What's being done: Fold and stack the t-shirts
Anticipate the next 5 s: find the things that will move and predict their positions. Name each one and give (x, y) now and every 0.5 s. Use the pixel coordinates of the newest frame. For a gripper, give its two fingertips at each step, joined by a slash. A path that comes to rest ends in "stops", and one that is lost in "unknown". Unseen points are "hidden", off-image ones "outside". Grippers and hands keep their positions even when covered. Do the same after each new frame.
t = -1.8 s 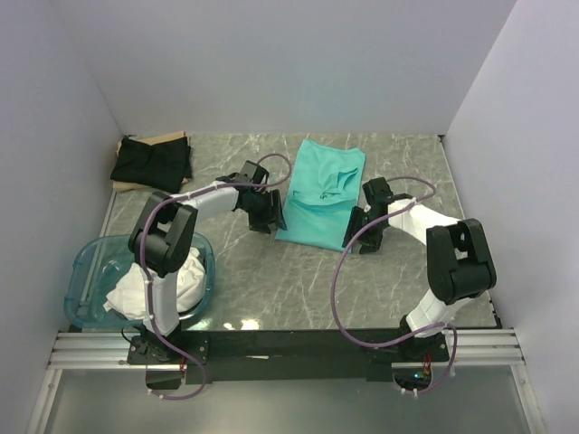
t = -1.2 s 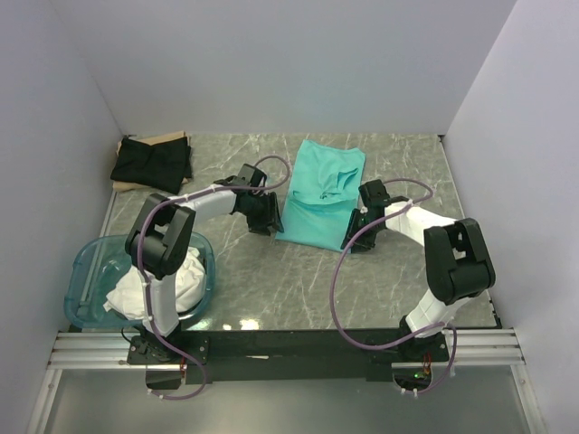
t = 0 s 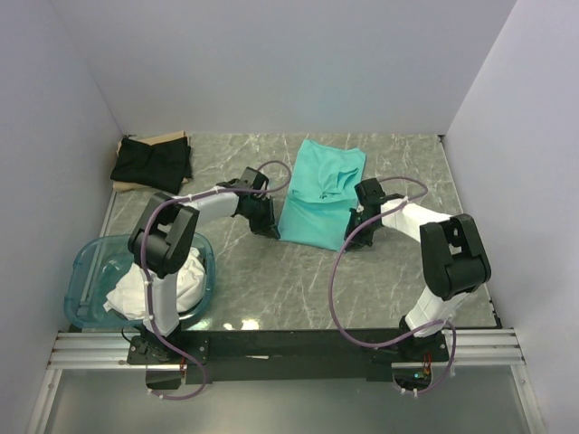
teal t-shirt: (322, 195) (323, 194) (321, 209) (316, 237) (314, 258) (317, 256) (321, 250) (320, 246) (317, 240) (314, 236) (316, 234)
robot's left gripper: (279, 237)/(279, 237) (282, 220)/(282, 220) (280, 244)/(280, 244) (271, 267)/(271, 267) (268, 285)/(268, 285) (273, 264)/(273, 264) (276, 243)/(276, 243) (276, 233)/(276, 233) (272, 227)/(272, 227) (269, 221)/(269, 221) (251, 213)/(268, 203)
robot's right gripper: (344, 248)/(344, 248) (350, 228)/(350, 228) (357, 245)/(357, 245) (358, 272)/(358, 272) (361, 291)/(361, 291) (365, 270)/(365, 270) (368, 243)/(368, 243) (363, 227)/(363, 227) (357, 218)/(357, 218) (351, 211)/(351, 211) (341, 189)/(360, 194)

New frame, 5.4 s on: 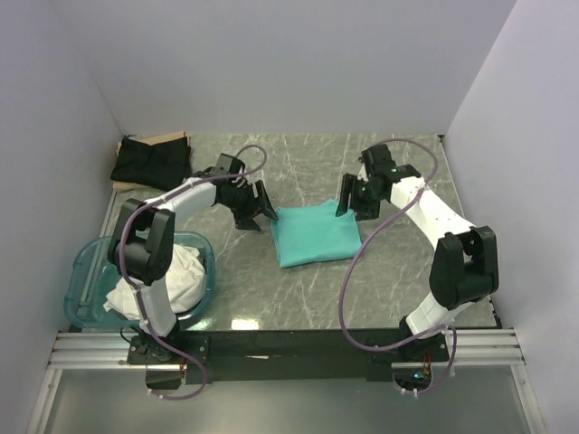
teal t-shirt: (316, 234) (316, 234) (316, 235) (315, 236) (304, 229) (274, 212) (240, 195) (209, 179) (196, 167) (182, 157) (169, 148)
robot's left gripper: (261, 229)/(278, 219) (266, 242)/(283, 233) (270, 244)/(286, 235) (277, 241)/(288, 235) (277, 232)/(277, 232) (243, 205)/(243, 205) (210, 173)/(210, 173) (179, 164)/(179, 164) (169, 146)/(169, 146) (153, 135)/(153, 135) (140, 137)/(140, 137)
robot's right gripper: (337, 214)/(355, 218) (322, 230)/(340, 232) (320, 241)/(337, 243) (318, 242)/(334, 245) (317, 242)/(334, 245) (323, 232)/(342, 234) (324, 226)/(344, 229) (323, 221)/(342, 224) (326, 214)/(346, 217) (325, 216)/(345, 220) (322, 211)/(341, 215)

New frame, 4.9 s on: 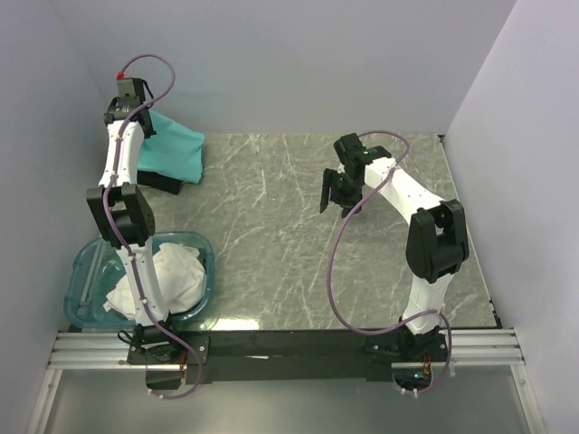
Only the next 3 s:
teal t-shirt: (169, 148) (162, 146) (154, 145) (150, 151) (148, 156) stops
robot's left gripper: (141, 137)/(141, 137) (132, 136)/(132, 136) (125, 137)/(125, 137) (95, 146)/(122, 134) (136, 159)/(163, 148) (217, 175)/(248, 171) (212, 207)/(242, 201)
robot's right gripper: (322, 212)/(341, 216) (321, 211)/(341, 215) (321, 211)/(340, 215) (321, 210)/(340, 214) (321, 207)/(341, 210) (327, 199)/(347, 203) (339, 216)/(359, 220)

